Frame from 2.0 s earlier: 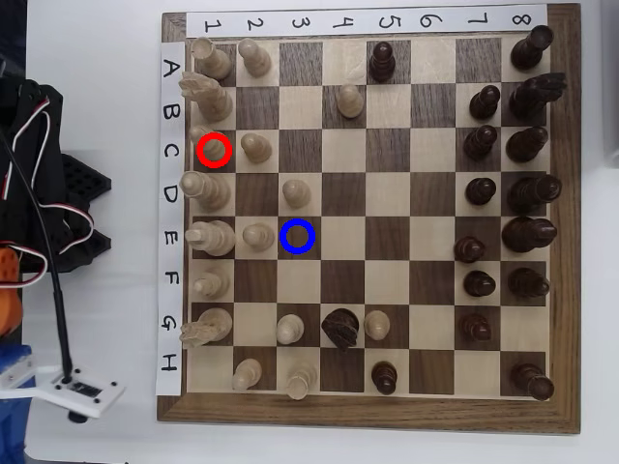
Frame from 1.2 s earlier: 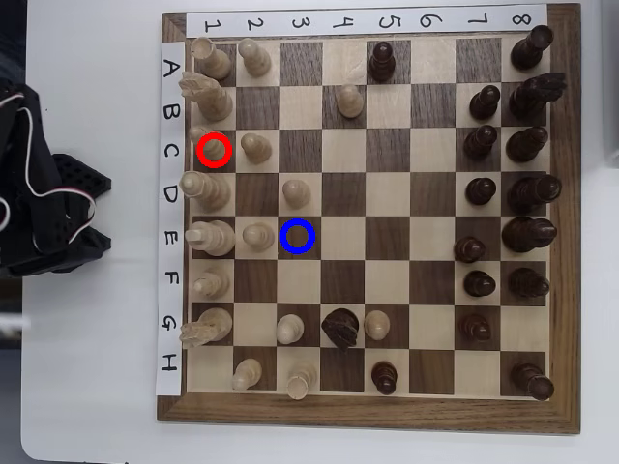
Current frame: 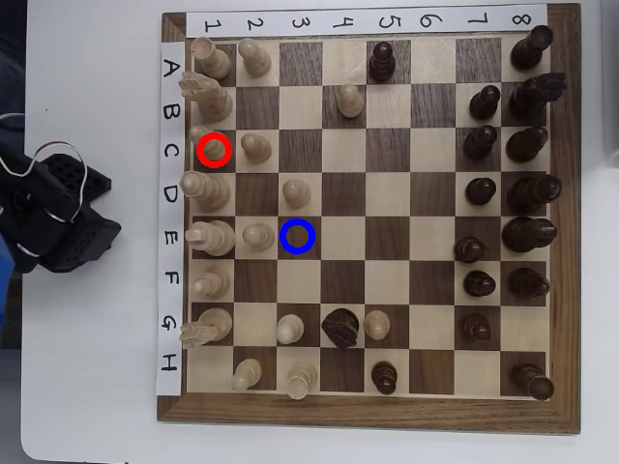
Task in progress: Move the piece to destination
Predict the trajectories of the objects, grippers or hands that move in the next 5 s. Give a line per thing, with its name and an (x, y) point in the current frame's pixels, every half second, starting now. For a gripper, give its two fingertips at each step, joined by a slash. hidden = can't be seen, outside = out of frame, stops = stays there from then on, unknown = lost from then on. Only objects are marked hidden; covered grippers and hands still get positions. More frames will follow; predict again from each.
gripper: outside (34, 354)/(11, 380) (163, 335)/(151, 361) (180, 235)/(175, 262) (191, 177)/(190, 197) (192, 135)/(193, 155) (175, 126)/(180, 151) (170, 125)/(173, 141) (168, 126)/(174, 153) (176, 110)/(187, 145) (185, 113)/(196, 147)

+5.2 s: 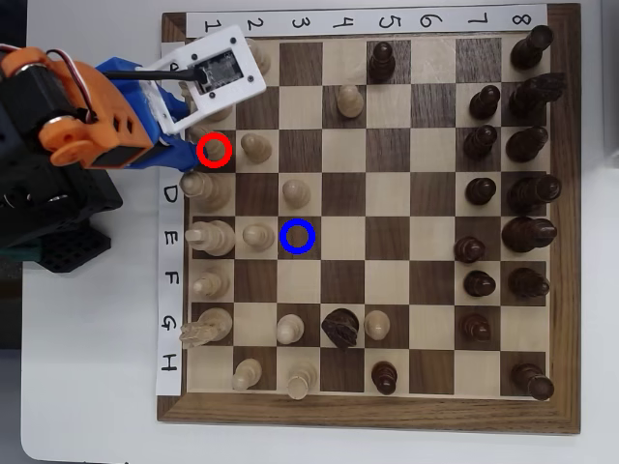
white wooden bishop: (208, 144) (210, 144) (211, 143) (211, 143) (211, 142) (209, 143) (206, 144) (198, 139) (185, 123) (176, 101) (175, 88)
gripper: (187, 115)/(198, 147) (195, 121)/(205, 152) (206, 117)/(215, 147) (210, 122)/(218, 149) (209, 123)/(212, 132) (207, 125)/(209, 133) (199, 136)/(201, 145) (195, 128)/(197, 137) (182, 108)/(184, 118) (167, 81)/(171, 92) (169, 69)/(173, 80)

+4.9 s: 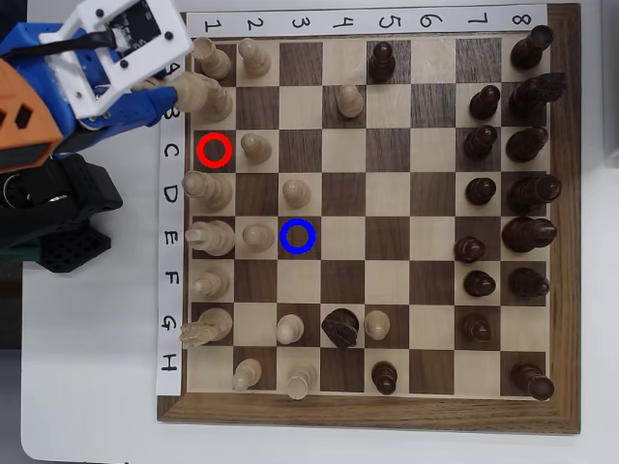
white wooden bishop: (173, 89) (183, 85) (206, 87) (230, 89) (249, 90) hidden hidden (286, 286) (289, 285) (294, 267) (297, 255)
gripper: (168, 71)/(172, 81) (177, 65)/(181, 75) (189, 37)/(193, 48) (210, 32)/(214, 43) (272, 96)/(274, 108) (300, 201)/(298, 212) (297, 254)/(294, 264) (294, 273)/(290, 283) (294, 276)/(290, 285) (299, 259)/(296, 268) (301, 239)/(299, 248)

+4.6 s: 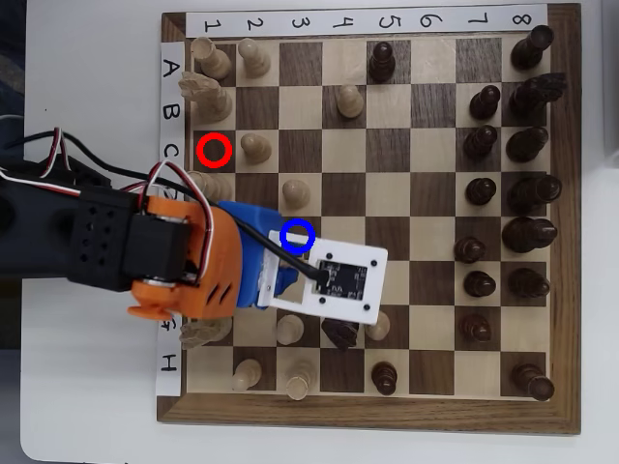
white wooden bishop: (295, 263) (297, 253) (299, 244) (300, 238) stops
gripper: (300, 254)/(297, 263) (302, 239)/(300, 247) (310, 228)/(308, 236) (317, 227)/(315, 235) (307, 233)/(305, 242) (307, 233)/(305, 242) (307, 233)/(304, 252) (295, 215)/(292, 244) (292, 209)/(290, 240) (278, 225)/(280, 241) (178, 357)/(178, 358)

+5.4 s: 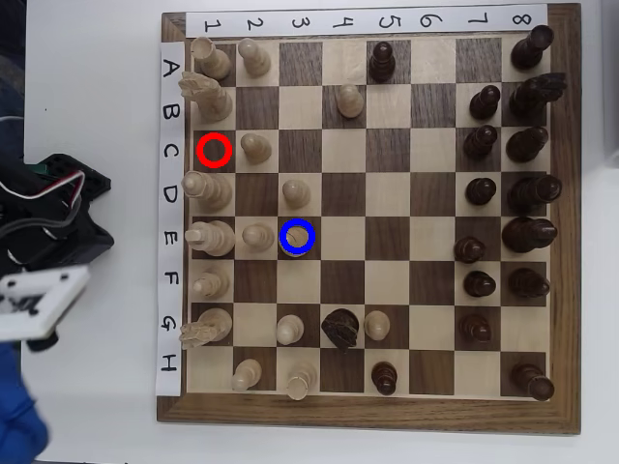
gripper: (49, 452)/(49, 452) outside (52, 420)/(52, 420) (72, 393)/(72, 393) (77, 373)/(77, 373) stops

